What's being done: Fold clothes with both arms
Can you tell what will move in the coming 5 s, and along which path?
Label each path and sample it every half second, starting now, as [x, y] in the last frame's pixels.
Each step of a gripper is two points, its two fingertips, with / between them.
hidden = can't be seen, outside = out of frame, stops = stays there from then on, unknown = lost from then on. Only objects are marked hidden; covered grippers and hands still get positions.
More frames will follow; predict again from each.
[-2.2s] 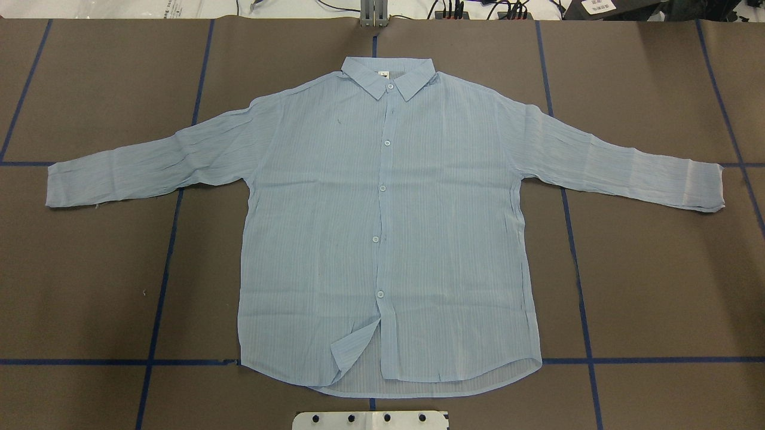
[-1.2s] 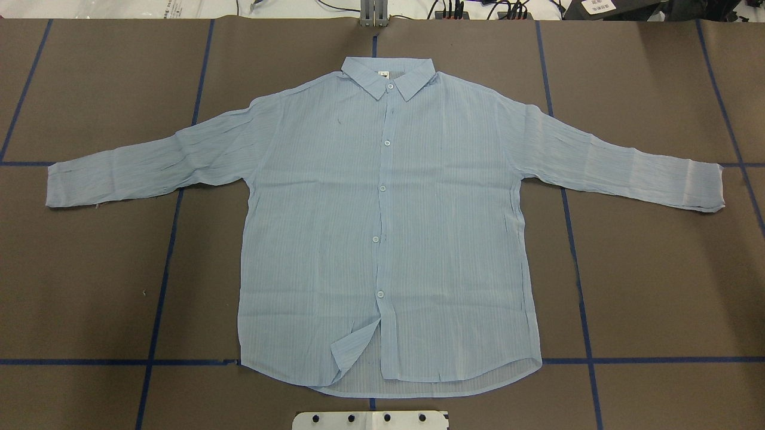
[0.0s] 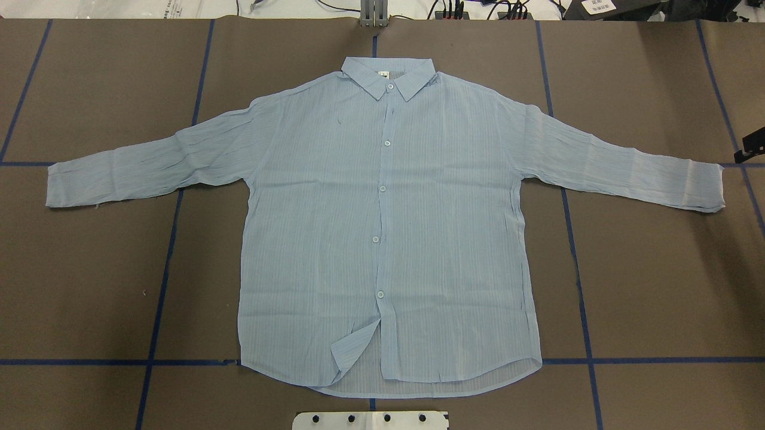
light blue button-up shirt: [386, 223] [386, 223] [386, 223] [386, 223] [386, 223] [386, 223] [385, 223] [383, 223] [377, 225] [369, 227] [366, 227]
robot's right gripper: [741, 160]/outside [718, 163]/[754, 167] [705, 167]/[740, 171] [701, 167]/[734, 170] [708, 171]/[725, 173] [715, 170]/[715, 170] [702, 158]/[702, 158] [660, 136]/[660, 136] [534, 117]/[535, 118] [414, 102]/[414, 103] [358, 112]/[358, 112]

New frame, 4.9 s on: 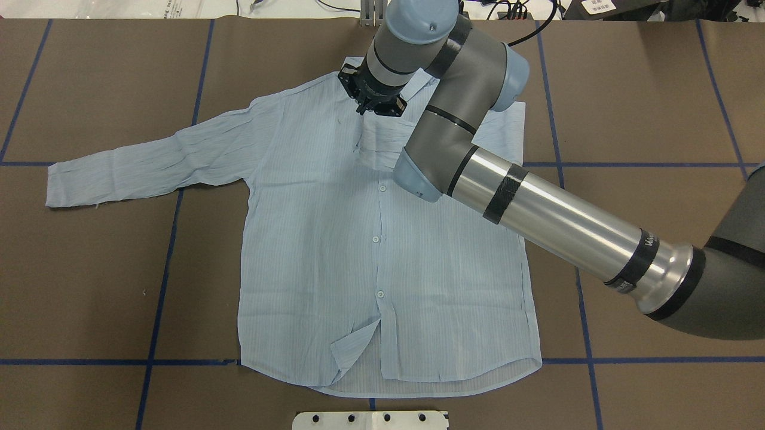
light blue button-up shirt: [366, 227] [365, 227] [365, 227] [365, 227] [365, 227] [365, 227] [365, 227] [365, 227] [367, 227] [374, 228] [383, 230]
robot's left gripper: outside outside outside outside/[35, 162] [21, 183]/[57, 182] [33, 197]/[64, 195] [37, 202]/[60, 200] [44, 206]/[45, 206] [69, 189]/[69, 189] [178, 137]/[178, 137] [339, 145]/[339, 145]
robot's right gripper: [362, 110]/[362, 110] [342, 121]/[342, 121] [320, 119]/[344, 134] [310, 105]/[349, 132] [340, 104]/[380, 132] [352, 102]/[392, 131] [362, 102]/[401, 130] [366, 94]/[405, 124] [391, 86]/[430, 116] [485, 104]/[524, 128] [549, 126]/[590, 145]

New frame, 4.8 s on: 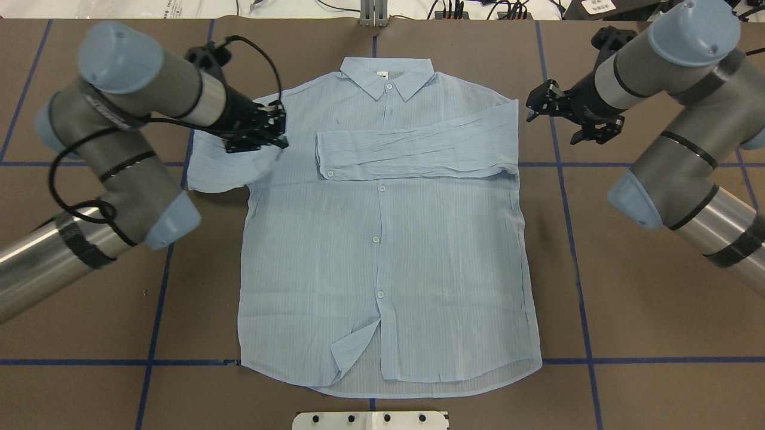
robot's left gripper: [281, 143]/[281, 143] [396, 150]/[396, 150] [428, 164]/[428, 164] [423, 171]/[456, 148] [370, 188]/[414, 165] [299, 203]/[347, 193] [280, 204]/[328, 198] [275, 203]/[324, 197] [274, 202]/[323, 196] [273, 200]/[321, 194] [254, 239]/[302, 227]
robot's right gripper: [528, 118]/[569, 139] [561, 132]/[602, 149] [564, 132]/[605, 149] [569, 137]/[611, 155] [559, 200]/[602, 223] [530, 281]/[571, 311] [530, 328]/[568, 361] [516, 337]/[551, 367] [521, 344]/[552, 371] [531, 353]/[543, 364] [537, 363]/[537, 363]

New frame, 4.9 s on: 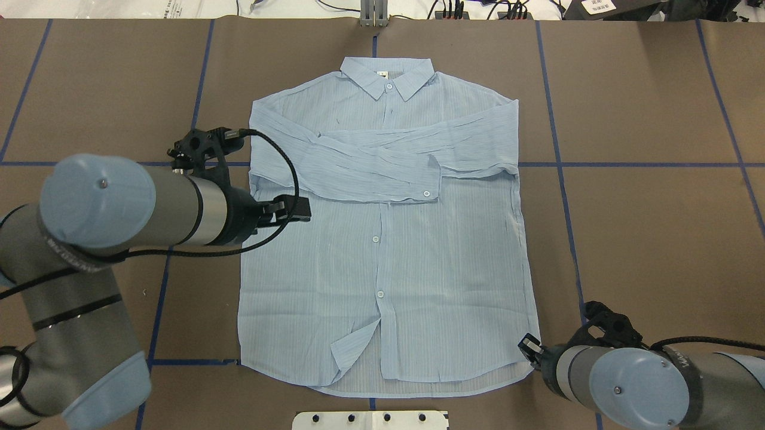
light blue button-up shirt: [387, 232] [387, 232] [387, 232] [387, 232] [387, 232] [387, 232] [388, 232] [391, 234] [395, 236] [394, 211] [392, 178]
robot's left gripper: [260, 225]/[307, 214] [236, 317]/[283, 303] [232, 365]/[275, 350] [234, 371]/[272, 358] [236, 369]/[267, 358] [244, 360]/[255, 356] [249, 358]/[250, 358] [255, 364]/[255, 364] [257, 339]/[258, 339] [263, 262]/[263, 261] [250, 187]/[250, 187]
robot's right gripper: [537, 362]/[537, 363] [541, 362]/[541, 362] [545, 361]/[545, 361] [545, 363]/[546, 363] [546, 362]/[546, 363] [546, 362]/[546, 362] [548, 360]/[548, 361] [562, 363]/[562, 364] [571, 335]/[571, 335] [568, 271]/[569, 271] [558, 208]/[558, 208]

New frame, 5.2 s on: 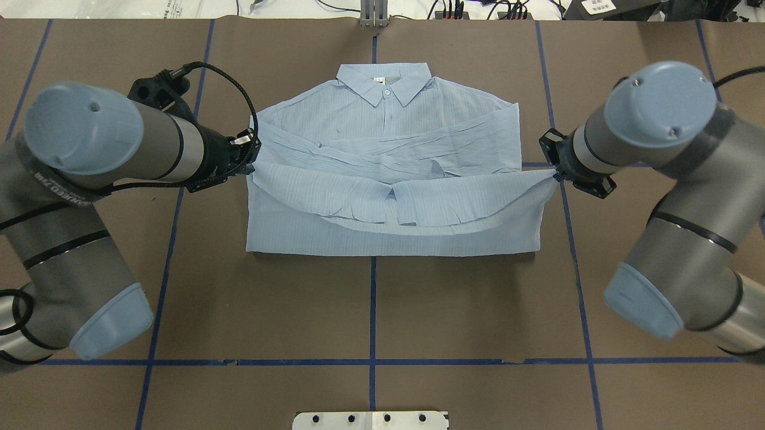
light blue button-up shirt: [392, 168] [390, 162] [388, 157] [387, 154] [387, 151] [386, 151] [386, 150] [386, 150] [386, 150] [387, 152] [393, 158]
robot's left gripper: [249, 169]/[250, 169] [261, 138]/[261, 138] [259, 124]/[259, 124] [256, 117]/[256, 117] [257, 111]/[257, 111] [254, 108]/[255, 108] [249, 96]/[256, 91] [248, 90]/[258, 82] stops
robot's right gripper: [559, 179]/[559, 179] [535, 123]/[535, 124] [517, 105]/[518, 105] [517, 103]/[517, 103] [521, 103]/[521, 103] [516, 100]/[520, 103] [510, 101]/[540, 124] [515, 164]/[547, 193] [506, 190]/[536, 219] [514, 205]/[519, 210] [537, 224]/[537, 224]

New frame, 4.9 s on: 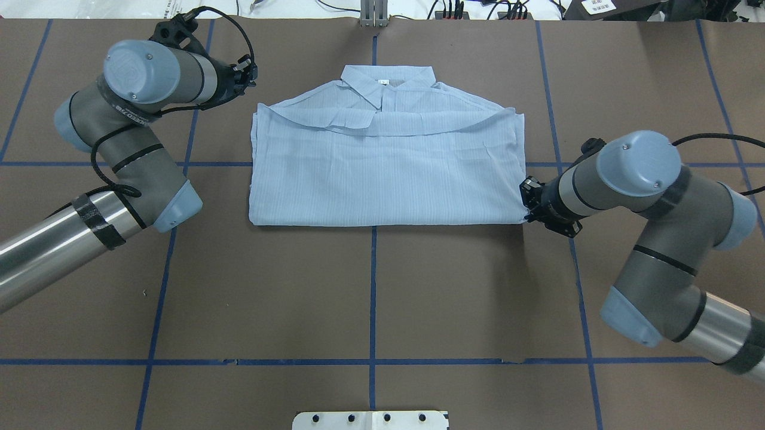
light blue button-up shirt: [388, 154] [422, 185] [479, 291] [484, 306] [484, 306] [484, 306] [484, 306] [484, 306] [481, 302] [436, 271] [387, 217]
robot's left gripper: [243, 90]/[253, 82] [256, 99]/[267, 90] [288, 143]/[300, 134] [304, 209]/[321, 198] [306, 268]/[337, 251] [311, 275]/[341, 259] [314, 276]/[343, 260] [314, 280]/[340, 267] [323, 265]/[323, 264] [304, 179]/[304, 179] [308, 81]/[309, 81]
robot's right gripper: [530, 218]/[530, 218] [570, 306]/[570, 307] outside outside [534, 258]/[576, 298] [543, 172]/[581, 207] [545, 165]/[582, 198] stops

